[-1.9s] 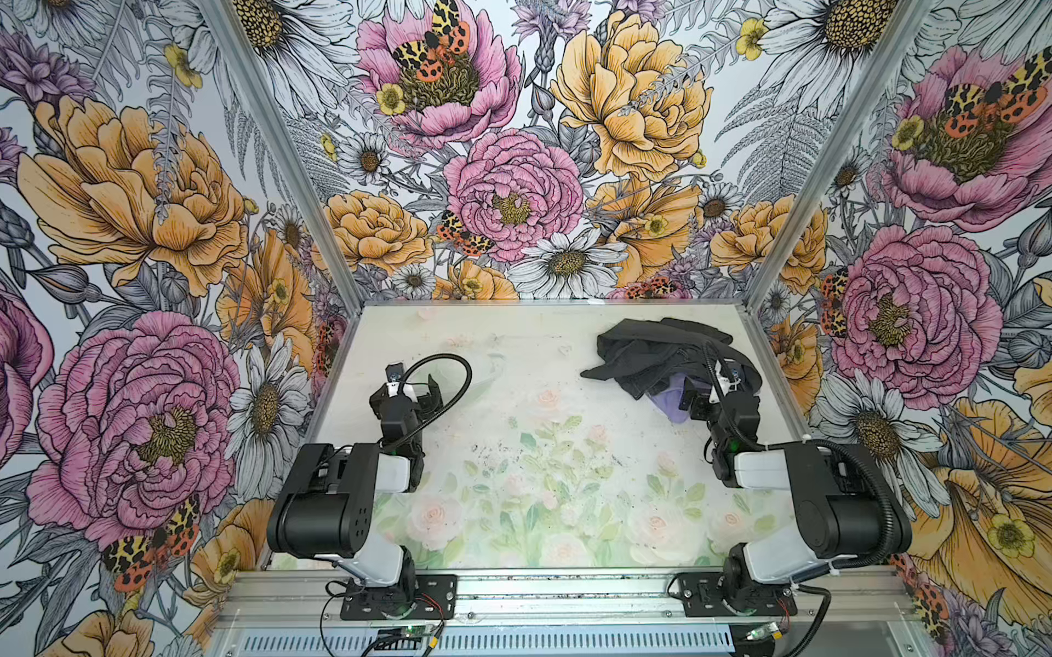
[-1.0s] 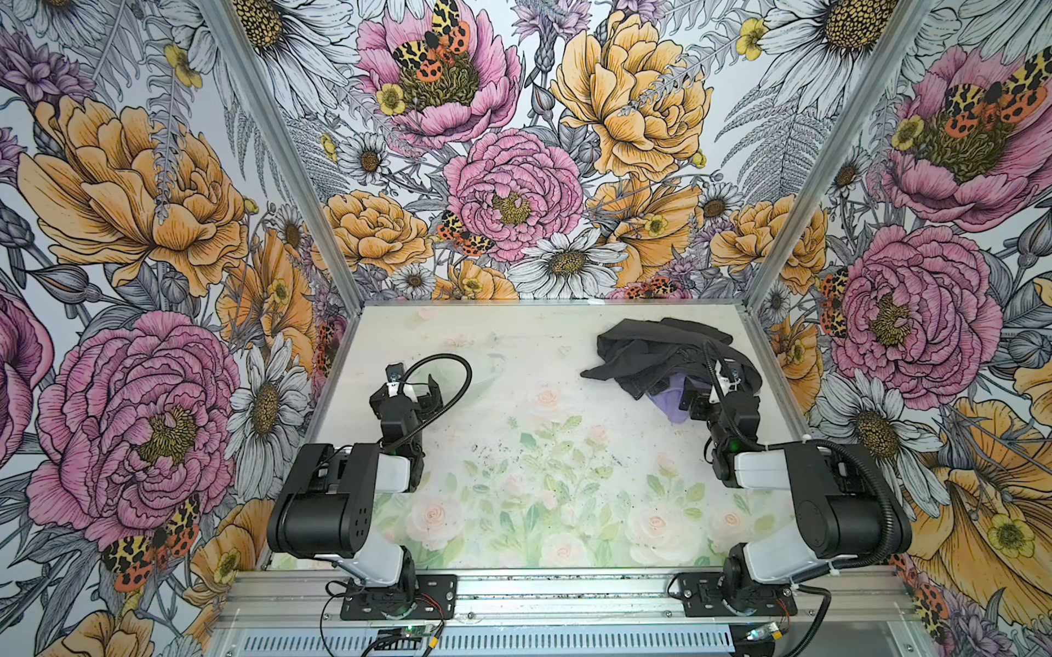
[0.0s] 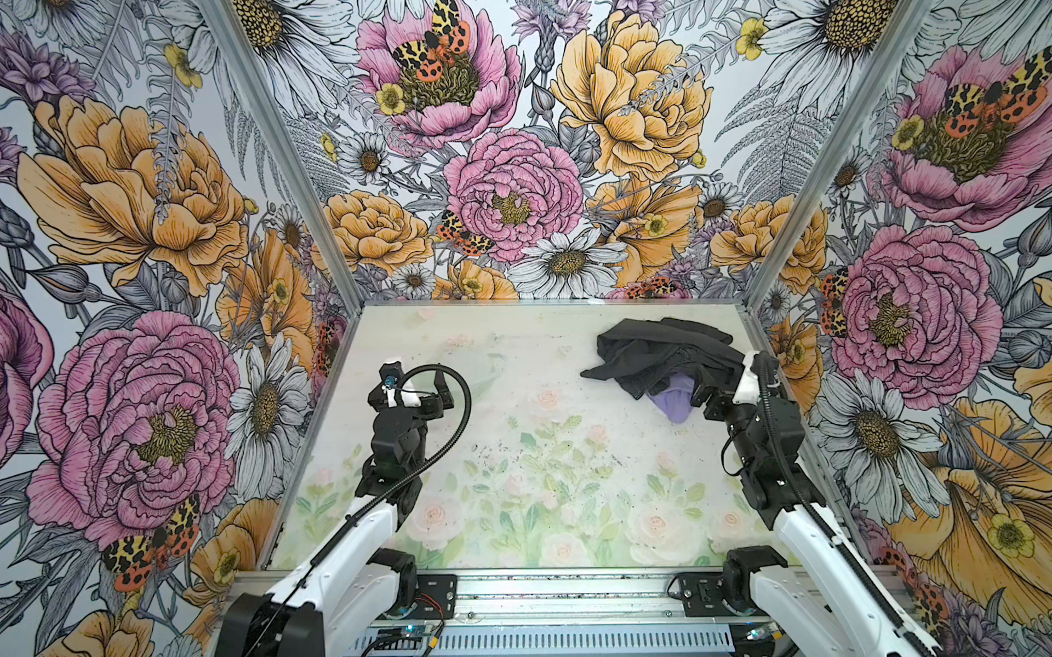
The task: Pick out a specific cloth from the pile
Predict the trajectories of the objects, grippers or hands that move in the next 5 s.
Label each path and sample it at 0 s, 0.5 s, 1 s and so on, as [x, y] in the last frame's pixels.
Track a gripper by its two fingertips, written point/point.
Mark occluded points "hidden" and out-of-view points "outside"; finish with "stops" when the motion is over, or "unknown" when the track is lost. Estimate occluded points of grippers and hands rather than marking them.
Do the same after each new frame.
left gripper: [381, 381]/[441, 370] [418, 374]/[490, 379] [434, 406]/[501, 429] [432, 417]/[498, 443] stops
right gripper: [697, 373]/[748, 374] [689, 391]/[735, 393] [677, 394]/[717, 391] [674, 391]/[708, 386] [673, 394]/[705, 387] [672, 396]/[700, 388] [681, 380]/[692, 375] [689, 368]/[697, 363] [689, 362]/[698, 357] [690, 356]/[698, 351] [689, 347]/[697, 342]

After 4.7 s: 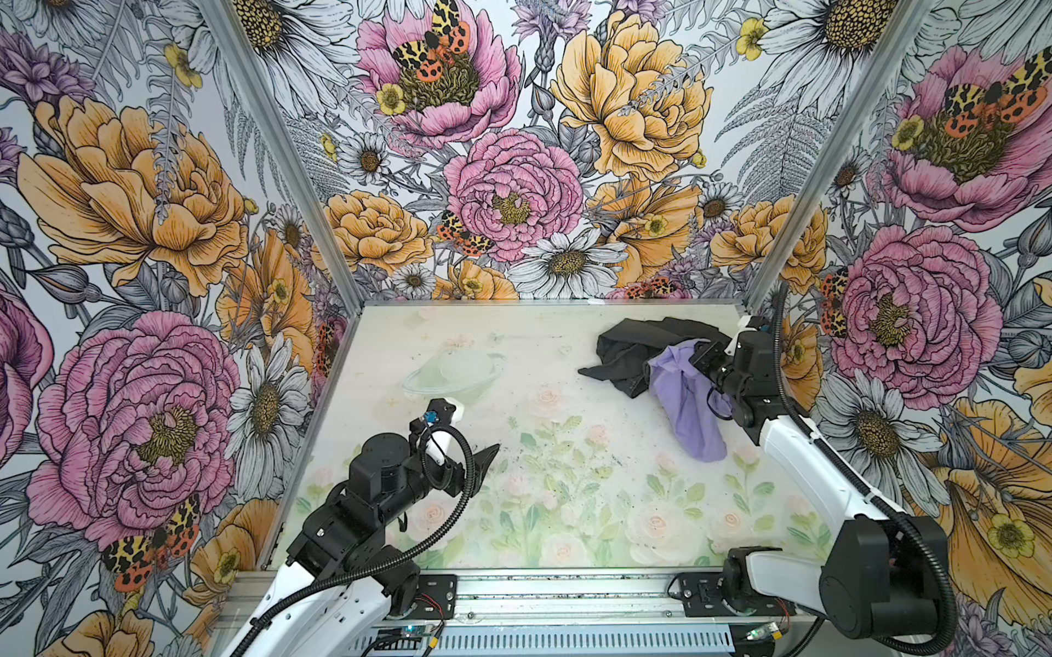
purple cloth: [692, 393] [688, 383] [683, 374] [679, 365] [668, 354] [652, 343] [619, 336] [586, 328] [550, 323] [508, 326] [466, 329]
right gripper: [690, 353]/[699, 348] [688, 343]/[696, 338] [686, 332]/[694, 328] [684, 322]/[692, 319] [674, 306]/[682, 304] [658, 291]/[667, 291] [622, 285]/[631, 285] [586, 279]/[594, 279] [548, 275]/[556, 275] [503, 279]/[511, 277] [459, 283]/[465, 280]

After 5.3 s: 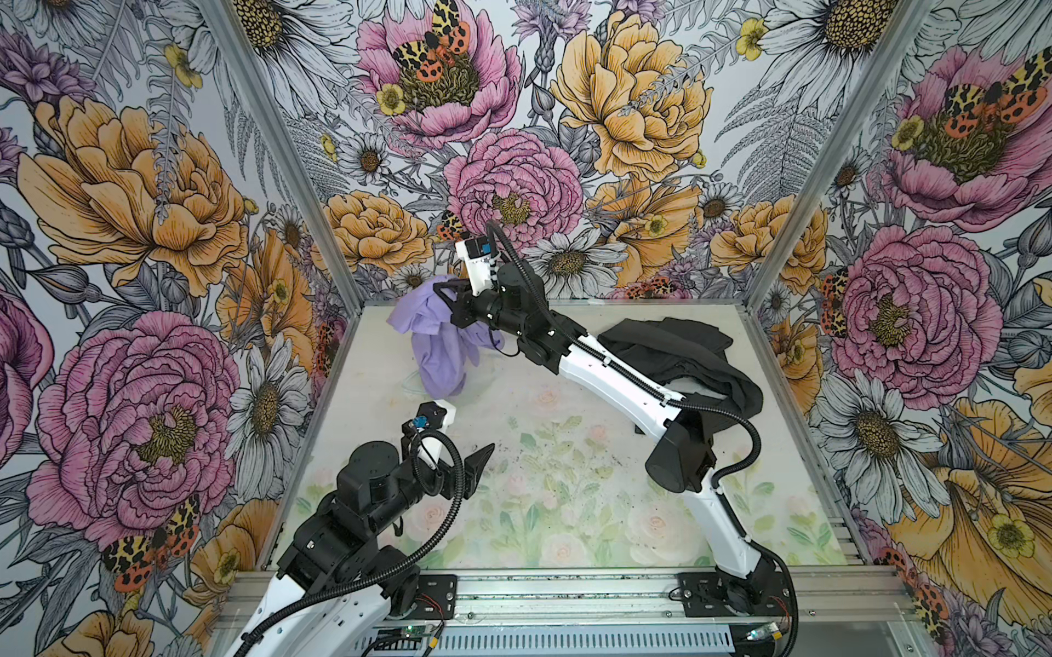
purple cloth: [439, 330] [432, 353] [436, 365] stops
left gripper: [429, 420]/[495, 443] [427, 420]/[495, 443] [427, 420]/[495, 443] [426, 421]/[493, 443] [425, 422]/[492, 442] [423, 423]/[491, 441] [420, 424]/[489, 440] [416, 424]/[485, 440] [410, 421]/[481, 434] [404, 388]/[476, 393] [394, 374]/[459, 371]
right gripper: [432, 287]/[439, 284] [426, 312]/[432, 309] [434, 337]/[441, 332] [441, 357]/[451, 345] [449, 378]/[462, 358] [446, 382]/[464, 359] [435, 373]/[457, 351] [452, 357]/[479, 341] [520, 340]/[556, 332] [600, 361]/[640, 353] [675, 375]/[720, 372]

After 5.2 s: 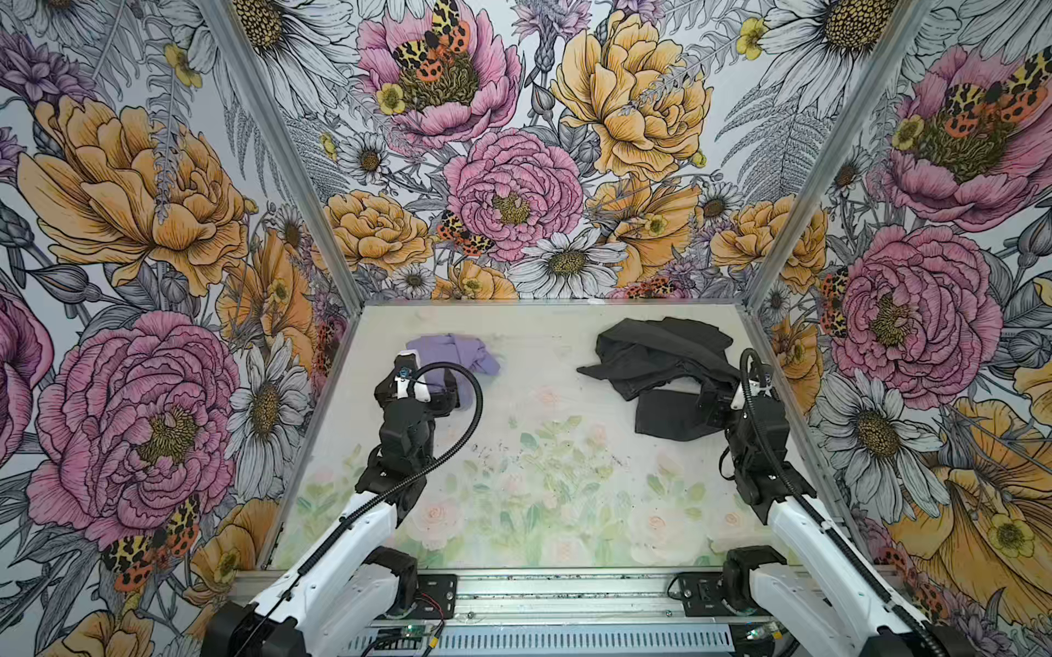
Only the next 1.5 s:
left gripper: [390, 373]/[449, 368] [371, 394]/[424, 384] [376, 393]/[427, 381] [385, 384]/[434, 374]
right gripper: [703, 379]/[751, 379] [695, 404]/[743, 401] [684, 383]/[731, 383] [685, 378]/[733, 378]

